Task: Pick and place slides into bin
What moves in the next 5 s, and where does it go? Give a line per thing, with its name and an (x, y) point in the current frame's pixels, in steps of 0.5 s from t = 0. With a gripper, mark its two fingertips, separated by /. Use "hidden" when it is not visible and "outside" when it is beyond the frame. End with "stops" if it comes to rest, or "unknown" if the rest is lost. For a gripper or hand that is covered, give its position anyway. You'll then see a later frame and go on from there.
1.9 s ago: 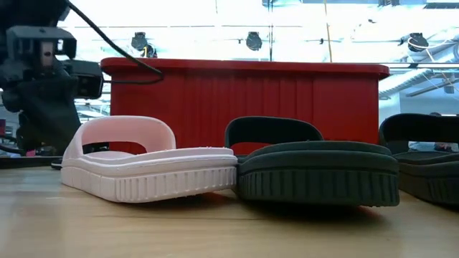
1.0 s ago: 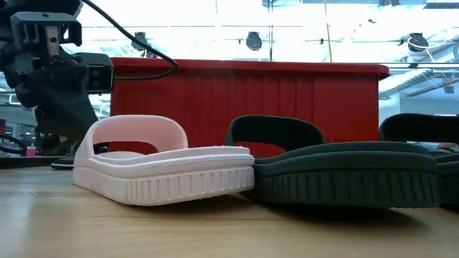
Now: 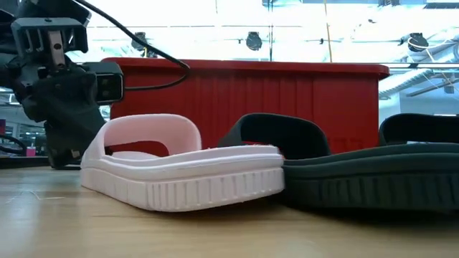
pink slide sandal: (176, 167) (188, 170) (197, 172) (200, 174) (201, 177) (189, 158) (173, 118) (169, 29) (177, 2) (194, 0) (192, 18)
robot's left gripper: (107, 153)/(105, 140) (116, 146)/(112, 132) (123, 150)/(118, 136) (117, 142)/(116, 141) (112, 141)/(112, 141) (120, 85)/(120, 85) (116, 36)/(116, 36) outside outside outside outside

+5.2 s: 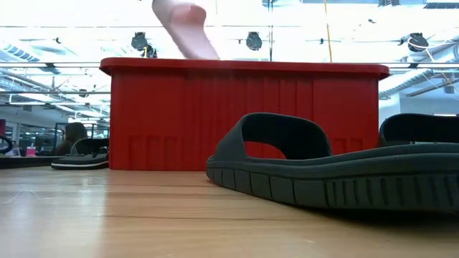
robot's left gripper: outside (167, 63)/(167, 63) (168, 95)/(168, 95) (173, 109)/(172, 109) (177, 118)/(177, 118) (175, 118)/(174, 119) (176, 86)/(177, 87) (167, 29)/(168, 28) (164, 17)/(166, 15) stops
robot's right gripper: outside outside outside (273, 2)/(273, 2) (273, 6)/(273, 6) (273, 6)/(273, 6) outside outside outside outside outside

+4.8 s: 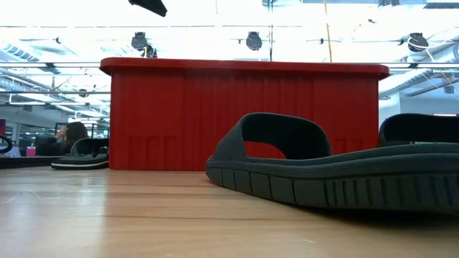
pink slide sandal: hidden hidden hidden hidden hidden hidden hidden hidden hidden (293, 2) (260, 10)

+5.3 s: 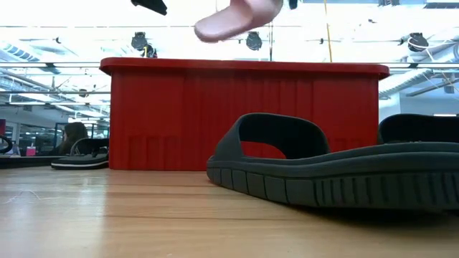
pink slide sandal: (241, 14) (235, 51) (229, 80) hidden hidden hidden hidden hidden hidden hidden hidden
robot's left gripper: (167, 14)/(167, 11) (166, 14)/(167, 11) (166, 14)/(167, 11) (166, 14)/(167, 11) (181, 37)/(181, 34) (184, 42)/(184, 39) (183, 42)/(184, 39) (185, 41)/(186, 38) (190, 44)/(192, 42) (214, 79)/(215, 80) (220, 115)/(220, 118)
robot's right gripper: outside (245, 41)/(245, 41) (236, 74)/(236, 74) (230, 81)/(230, 81) (227, 82)/(227, 82) (224, 87)/(224, 87) (224, 89)/(223, 89) (220, 84)/(219, 84) (235, 51)/(236, 50) (260, 9)/(261, 10) (263, 5)/(264, 8)

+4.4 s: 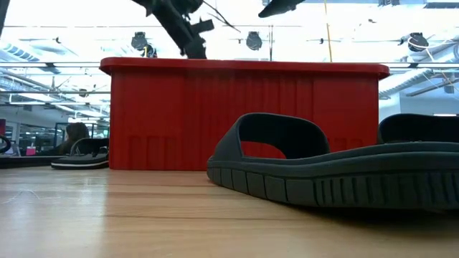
robot's left gripper: (210, 70)/(212, 71) (218, 109)/(219, 112) (221, 132)/(221, 136) (221, 130)/(221, 134) (221, 130)/(221, 134) (218, 135)/(218, 139) (221, 134)/(222, 138) (220, 136)/(221, 136) (208, 137)/(208, 137) (209, 132)/(209, 132) (202, 131)/(202, 131)
robot's right gripper: (257, 15)/(258, 16) (263, 5)/(264, 8) (263, 4)/(264, 8) (263, 4)/(264, 8) (263, 4)/(264, 8) (263, 5)/(264, 8) (263, 5)/(264, 8) (263, 5)/(264, 9) (264, 7)/(265, 10) (265, 9)/(266, 12) (266, 10)/(267, 14)

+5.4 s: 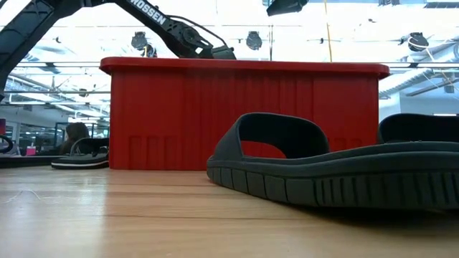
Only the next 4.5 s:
robot's left gripper: (205, 131)/(206, 131) (202, 130)/(208, 133) (199, 107)/(206, 109) (165, 61)/(172, 61) (137, 44)/(144, 43) (129, 18)/(133, 13) (123, 6)/outside (125, 8)/(128, 1) (129, 11)/(133, 4) (130, 15)/(135, 8)
robot's right gripper: (266, 10)/(267, 14) (266, 10)/(267, 14) (266, 11)/(267, 14) (269, 13)/(268, 16) outside/(269, 2) outside outside outside/(452, 104) outside/(448, 141) outside

